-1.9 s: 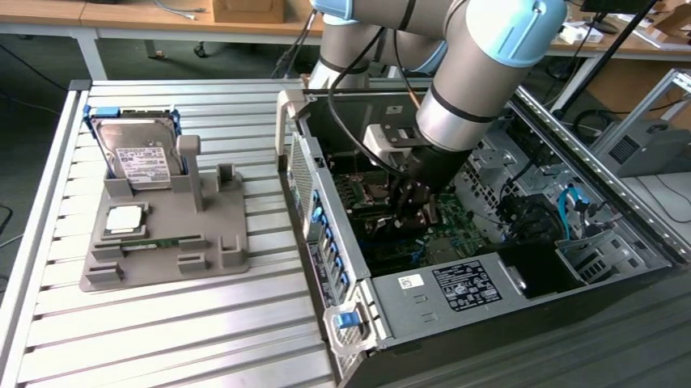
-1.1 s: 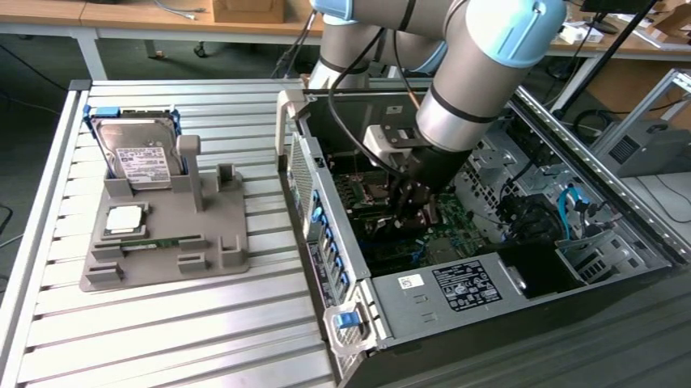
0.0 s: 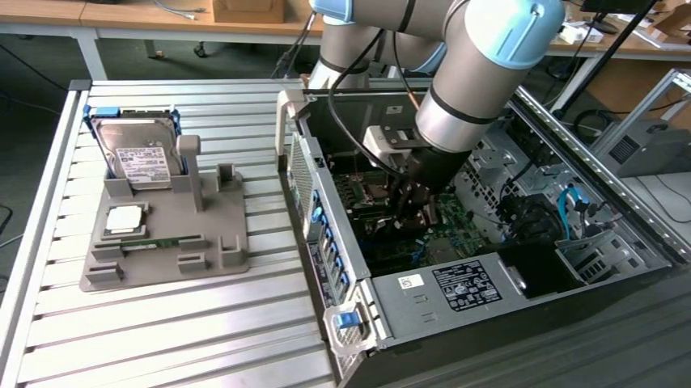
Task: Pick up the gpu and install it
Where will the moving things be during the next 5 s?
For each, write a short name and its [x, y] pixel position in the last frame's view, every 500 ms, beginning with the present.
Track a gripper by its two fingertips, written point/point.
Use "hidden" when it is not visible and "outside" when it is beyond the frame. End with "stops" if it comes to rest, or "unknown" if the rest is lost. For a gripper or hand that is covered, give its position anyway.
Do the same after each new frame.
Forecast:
gripper: [387, 222]/[391, 231] [387, 222]/[391, 231] [386, 218]/[393, 235] [387, 215]/[394, 233] [388, 206]/[396, 223] [389, 202]/[393, 210] [390, 200]/[390, 200] [402, 199]/[403, 199] [415, 197]/[415, 198] [428, 196]/[428, 196] [436, 195]/[436, 195]

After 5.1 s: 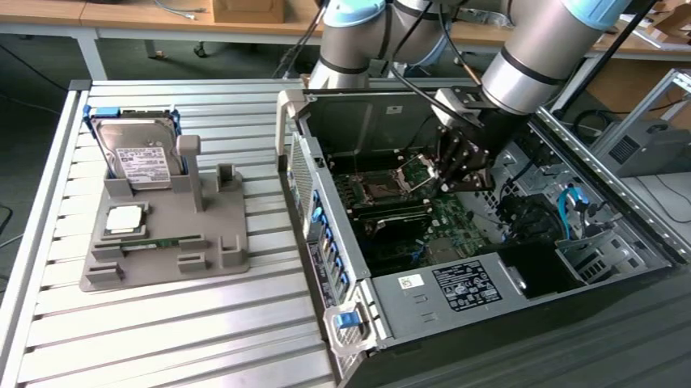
gripper: [437, 195]/[437, 195] [437, 194]/[438, 195] [438, 194]/[438, 195] [437, 195]/[437, 195] [434, 193]/[434, 193] [429, 194]/[429, 194] [421, 197]/[421, 197] [416, 201]/[416, 202] [405, 206]/[405, 206] [395, 209]/[396, 209] [387, 211]/[387, 211]

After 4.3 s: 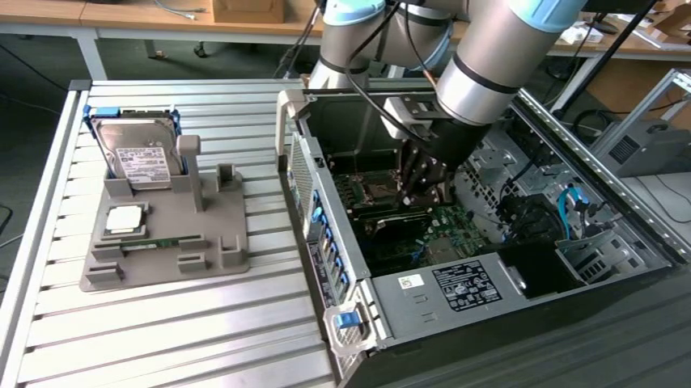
gripper: [398, 208]/[399, 208] [391, 210]/[391, 210] [382, 212]/[382, 212] [377, 213]/[377, 213] [373, 214]/[374, 214] [370, 215]/[370, 215] [369, 217]/[369, 217] [368, 218]/[368, 219] stops

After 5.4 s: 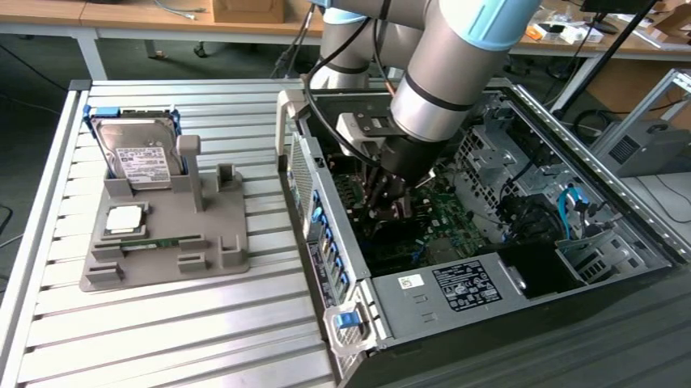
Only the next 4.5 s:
gripper: [365, 222]/[365, 222] [367, 222]/[367, 222] [370, 222]/[370, 222] [371, 221]/[371, 221] [374, 215]/[374, 215] [386, 213]/[386, 214] [400, 211]/[400, 212] [417, 209]/[417, 209] [434, 206]/[434, 207] [438, 205]/[438, 206]

